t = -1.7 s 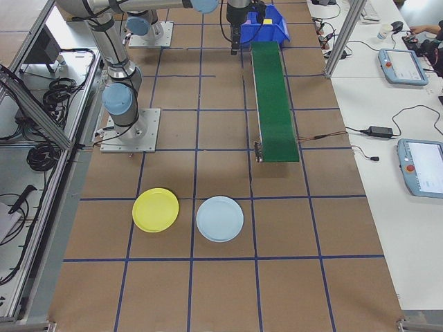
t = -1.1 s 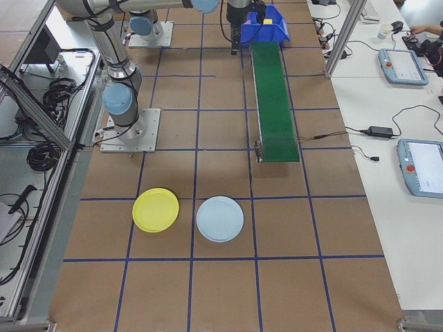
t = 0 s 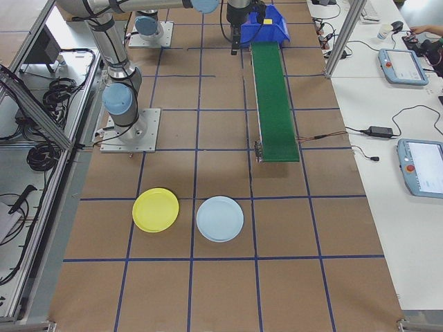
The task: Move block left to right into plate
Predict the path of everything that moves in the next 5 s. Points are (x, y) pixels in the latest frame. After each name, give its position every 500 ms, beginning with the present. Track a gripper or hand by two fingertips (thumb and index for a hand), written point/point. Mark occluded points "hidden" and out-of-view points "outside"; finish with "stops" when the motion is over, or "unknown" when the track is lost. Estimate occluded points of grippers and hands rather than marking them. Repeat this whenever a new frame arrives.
robot's left gripper: (250, 7)/(250, 15) (247, 19)/(248, 27) (245, 25)/(246, 32) (247, 29)/(247, 30) (256, 9)/(256, 10) (255, 2)/(255, 3) (261, 32)/(262, 34) (262, 36)/(265, 45) (268, 23)/(271, 32) (270, 2)/(274, 11) (269, 8)/(271, 17)
robot's right gripper: (234, 39)/(234, 54) (234, 39)/(234, 54) (234, 40)/(234, 55) (235, 41)/(235, 56) (235, 41)/(235, 56) (235, 41)/(235, 56) (235, 41)/(235, 57) (235, 41)/(235, 57) (235, 41)/(235, 57) (236, 43)/(236, 58) (242, 49)/(241, 65)

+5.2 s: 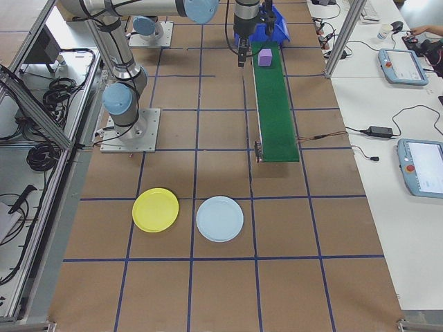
purple block: (264, 57) hidden hidden hidden hidden hidden (269, 87) (270, 90) (271, 95) (271, 99) (272, 103)
yellow block: hidden hidden hidden (271, 15) (270, 18) (268, 23) (267, 33) (265, 41) (264, 47) (266, 51) (266, 55)
robot's left gripper: (270, 10)/(270, 19) (270, 17)/(269, 26) (267, 27)/(267, 32) (271, 21)/(270, 24) (274, 0)/(273, 3) (270, 17)/(270, 20) (266, 31)/(267, 38) (268, 25)/(269, 32) outside/(254, 5) outside outside
robot's right gripper: (244, 53)/(243, 69) (257, 78)/(254, 96) (267, 96)/(264, 114) (277, 110)/(274, 128) (276, 114)/(274, 132) (276, 114)/(274, 133) (277, 114)/(276, 133) (280, 113)/(279, 131) (284, 116)/(283, 135) stops

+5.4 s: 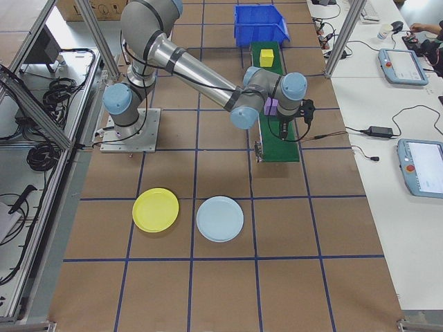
purple block: (272, 107) (273, 112) (273, 118) (274, 124) (275, 130) (273, 143) (259, 176) (247, 195) (237, 206) (227, 216) (227, 216)
yellow block: (267, 57) (267, 62) (268, 66) (269, 71) (269, 75) (270, 80) (270, 85) (271, 90) (272, 96) (273, 101) (273, 108)
robot's right gripper: (283, 114)/(282, 134) (286, 110)/(285, 130) (286, 109)/(285, 129) (283, 111)/(283, 130) (279, 124)/(278, 131) (285, 136)/(285, 142) (264, 176)/(265, 182) (230, 194)/(229, 216) (227, 194)/(225, 217) (254, 169)/(251, 191) (283, 119)/(280, 139)

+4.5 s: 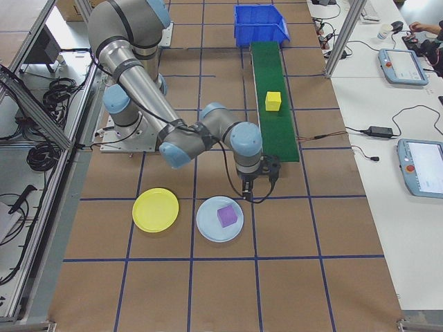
yellow block: (273, 101) (273, 107) (274, 112) (275, 118) (276, 124) (260, 137) (229, 156) (200, 175) (185, 185) (171, 196) (160, 203)
person's hand: (413, 31)/(409, 27) (413, 31)/(409, 26) (413, 31)/(409, 27) (413, 31)/(409, 27) (412, 30)/(409, 25) (411, 25)/(408, 23) (411, 18)/(406, 19) (410, 11)/(405, 16) (409, 12)/(404, 16) (409, 13)/(404, 16) (409, 17)/(405, 19)
robot's right gripper: (251, 173)/(248, 195) (282, 122)/(279, 142) (292, 102)/(289, 121) (285, 105)/(281, 123) (281, 114)/(278, 128) (276, 131)/(275, 138) (249, 148)/(248, 155) (198, 170)/(195, 178) (171, 185)/(165, 196) (168, 186)/(157, 205) (173, 184)/(161, 204)

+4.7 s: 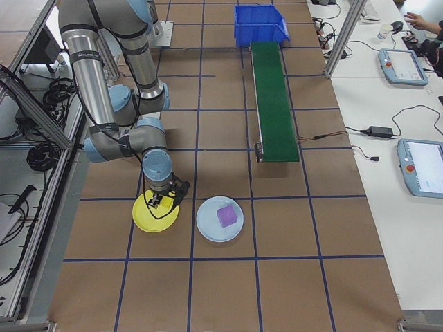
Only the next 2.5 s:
yellow block: (164, 201) (156, 205) (149, 209) (145, 211) stops
person's hand: (408, 13)/(404, 17) (410, 20)/(406, 21) (412, 27)/(408, 25) (413, 31)/(409, 27) stops
robot's right gripper: (168, 186)/(157, 205) (190, 177)/(180, 196) (240, 116)/(234, 133) (237, 55)/(236, 69) (230, 36)/(229, 50) (231, 34)/(232, 49)

